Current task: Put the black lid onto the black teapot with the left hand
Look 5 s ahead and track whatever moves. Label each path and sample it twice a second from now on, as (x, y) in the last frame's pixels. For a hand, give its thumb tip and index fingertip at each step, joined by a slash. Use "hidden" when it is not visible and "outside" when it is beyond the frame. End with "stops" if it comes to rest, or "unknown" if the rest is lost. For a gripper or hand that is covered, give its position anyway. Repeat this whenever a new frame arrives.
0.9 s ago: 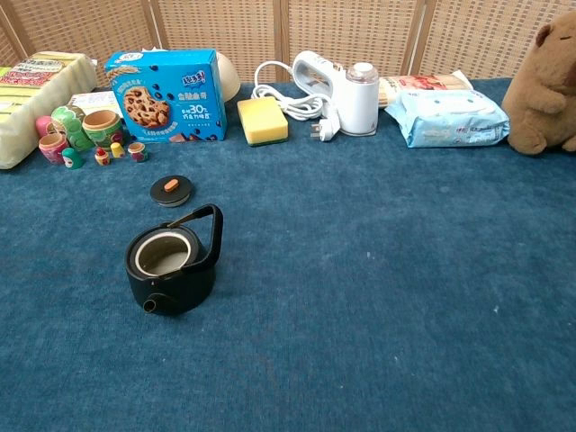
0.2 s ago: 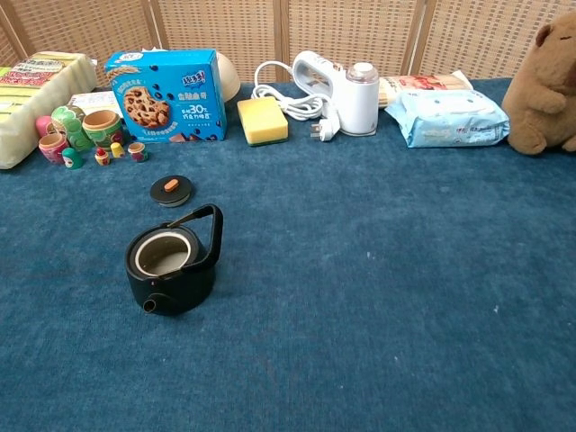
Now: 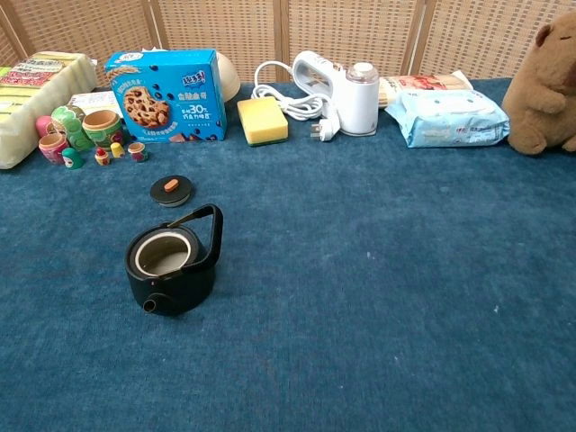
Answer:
black lid with orange knob: (171, 191) (171, 191) (171, 191) (171, 191) (171, 191) (171, 191) (165, 193) (161, 190) (156, 175) (150, 159) (140, 177)
silver five-fingered robot hand: outside (83, 158)/(135, 112) (110, 173)/(161, 133) (129, 188)/(181, 155) (139, 197)/(190, 167) (145, 203)/(193, 174) (142, 200)/(186, 179) (139, 195)/(181, 177) (134, 181)/(176, 161) (126, 166)/(172, 145) (112, 183)/(165, 162)

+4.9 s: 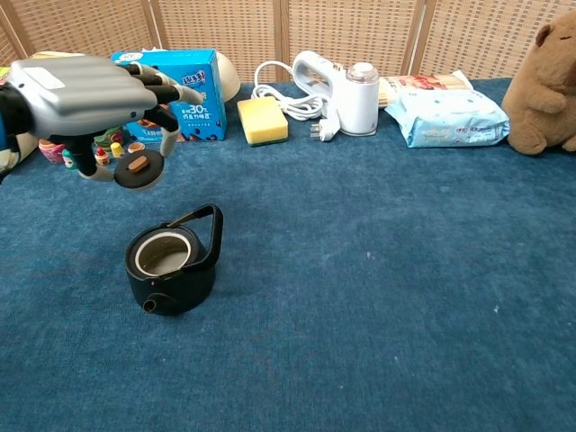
black lid with orange knob: (140, 170) (142, 204) (153, 229) (161, 241) (163, 248) (163, 250) stops
silver five-fingered robot hand: (112, 176)/(164, 155) (112, 209)/(169, 189) (123, 232)/(182, 213) (131, 244)/(191, 225) (132, 254)/(198, 227) (130, 248)/(202, 213) (138, 224)/(218, 178) (163, 227)/(237, 181) (178, 231)/(249, 185) (144, 203)/(235, 129) (52, 48)/(118, 23)

